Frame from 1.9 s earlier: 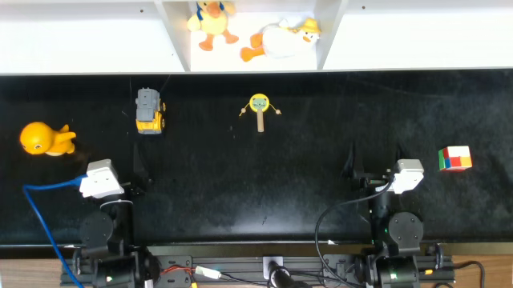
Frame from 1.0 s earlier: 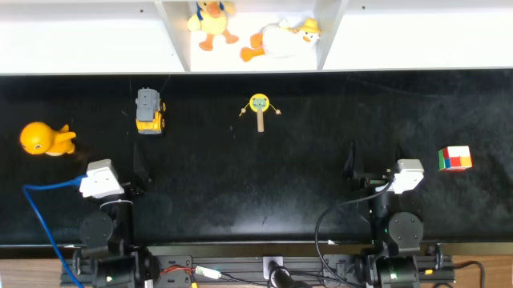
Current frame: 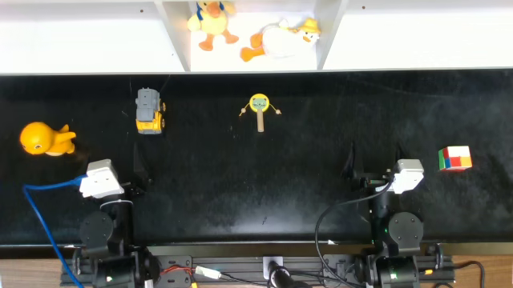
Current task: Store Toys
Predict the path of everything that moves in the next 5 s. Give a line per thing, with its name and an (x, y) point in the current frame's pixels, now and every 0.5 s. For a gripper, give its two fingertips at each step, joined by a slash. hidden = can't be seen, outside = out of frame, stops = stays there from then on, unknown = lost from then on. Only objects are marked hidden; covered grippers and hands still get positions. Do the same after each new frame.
orange dinosaur toy: (46, 140) (46, 140) (46, 140) (46, 140) (46, 140) (46, 140) (46, 140) (46, 139) (46, 137) (47, 136) (43, 114)
robot's left gripper: (91, 155)/(134, 146) (91, 155)/(134, 146) (90, 156)/(132, 146) (92, 162)/(134, 151) (19, 168)/(67, 140) outside/(11, 132) outside/(34, 137) (11, 152)/(50, 140) (23, 143)/(51, 135) (39, 136)/(47, 135) (28, 125)/(35, 123)

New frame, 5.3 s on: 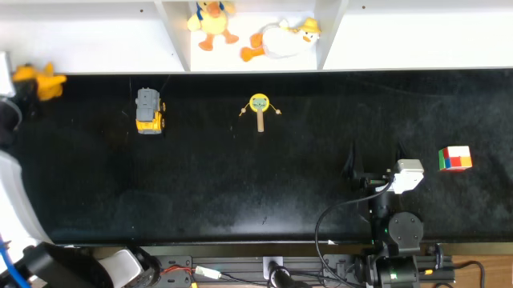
orange dinosaur toy: (36, 82) (42, 69) (48, 55) (54, 42) (54, 40) stops
robot's left gripper: (27, 82)/(34, 81) (38, 61)/(43, 60) (42, 42)/(47, 40) (47, 43)/(51, 41) (39, 42)/(57, 37) (31, 50)/(71, 39) (29, 79)/(72, 66) (86, 122)/(126, 115) (122, 123)/(160, 122) (128, 118)/(161, 117) (136, 116)/(155, 115)

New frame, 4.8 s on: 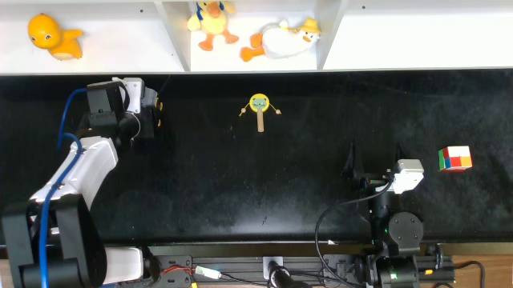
grey and yellow toy truck: (147, 110) (149, 116) (133, 84) (134, 64) (134, 48) stops
robot's left gripper: (136, 116)/(155, 115) (138, 123)/(158, 122) (120, 89)/(142, 88) (120, 62)/(142, 60) (124, 55)/(145, 53) (120, 56)/(157, 53) (112, 73)/(153, 69) (102, 117)/(146, 112) (87, 142)/(135, 136) (84, 145)/(132, 138) (84, 154)/(126, 141)

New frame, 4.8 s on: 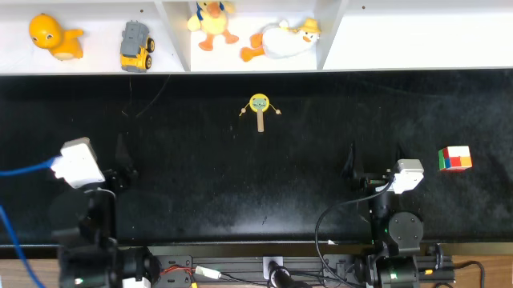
robot's left gripper: (72, 150)/(118, 137) (88, 158)/(128, 144) stops
robot's right gripper: (355, 142)/(398, 143) (355, 142)/(398, 143) (355, 142)/(398, 143) (355, 142)/(398, 143) (355, 142)/(398, 143) (355, 142)/(398, 143) (347, 143)/(380, 144) (325, 153)/(356, 153) (300, 129)/(339, 114) (249, 142)/(286, 126) (242, 130)/(280, 124)

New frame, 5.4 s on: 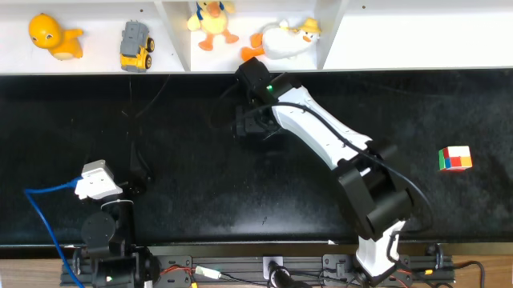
yellow rattle drum: hidden (260, 109) (260, 109) hidden (264, 119) (271, 125) hidden hidden (369, 38) (363, 37) (356, 39)
robot's right gripper: (245, 130)/(279, 126) (247, 125)/(270, 123) (250, 125)/(271, 122) (258, 127)/(263, 126) (269, 145)/(274, 144) (294, 130)/(300, 130) (369, 121)/(374, 122) (369, 81)/(374, 81) (362, 57)/(367, 57) (356, 49)/(361, 49) (343, 52)/(369, 52)

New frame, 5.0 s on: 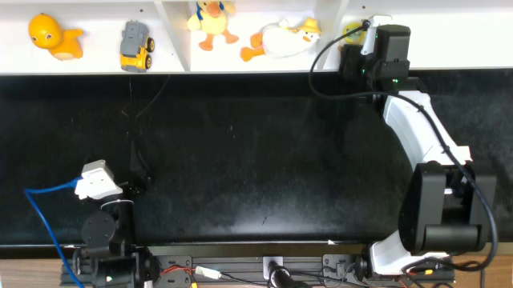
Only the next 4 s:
robot's right gripper: (343, 52)/(369, 52) (349, 64)/(388, 68) (408, 109)/(437, 144) (474, 137)/(484, 181) (461, 146)/(471, 185) (460, 143)/(471, 180) (444, 138)/(458, 173) (442, 144)/(456, 178) (446, 151)/(456, 173)

